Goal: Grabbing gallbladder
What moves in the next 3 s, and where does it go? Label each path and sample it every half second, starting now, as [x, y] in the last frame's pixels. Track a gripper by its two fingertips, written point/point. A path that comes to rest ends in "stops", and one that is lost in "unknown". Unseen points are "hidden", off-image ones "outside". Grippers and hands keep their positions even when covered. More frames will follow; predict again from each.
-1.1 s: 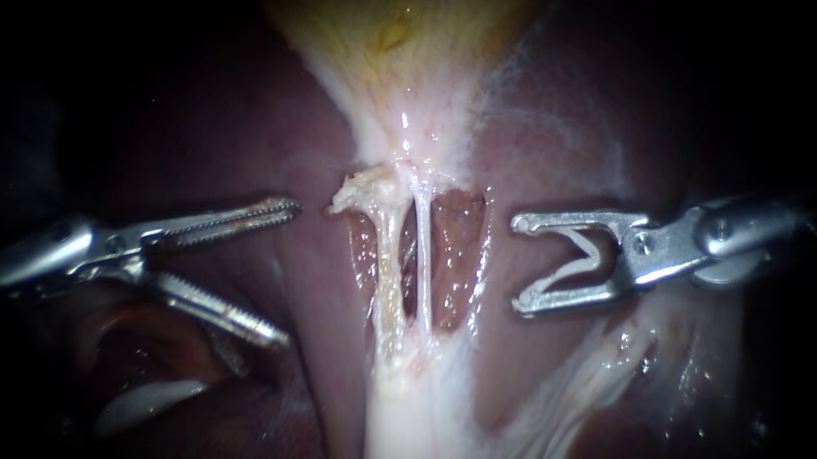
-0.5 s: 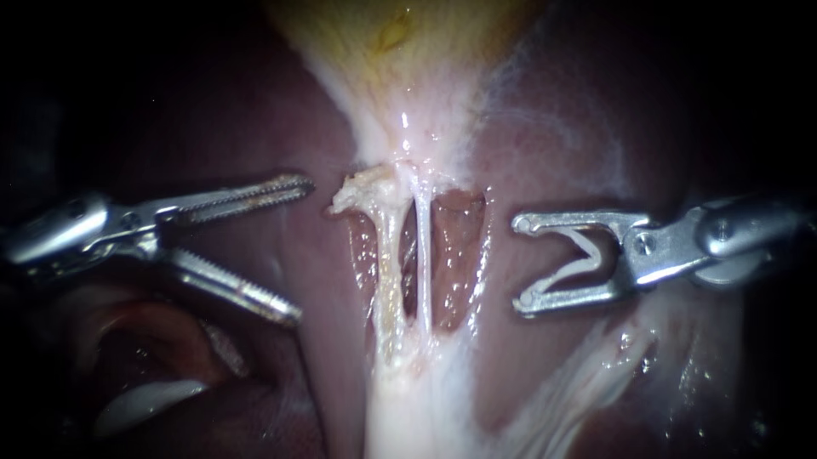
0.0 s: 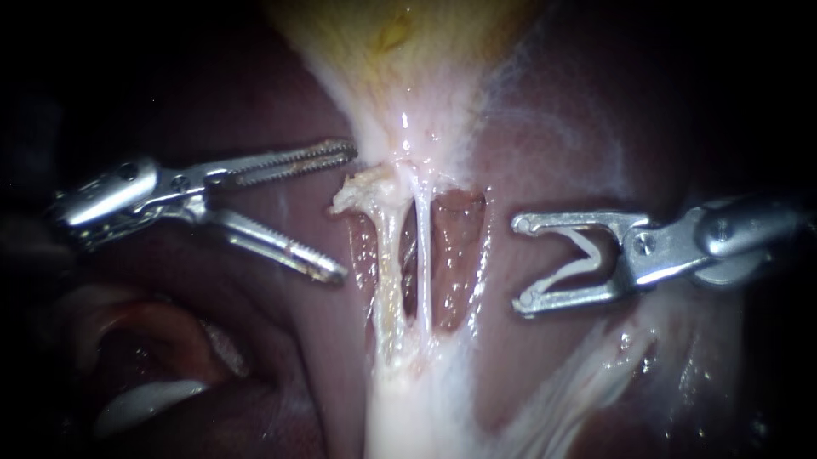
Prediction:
left gripper: [355, 150]/[343, 277] [373, 169]/[365, 245] [392, 188]/[388, 213] [389, 191]/[386, 206] [381, 190]/[378, 204] [362, 180]/[360, 194] [335, 164]/[333, 176]

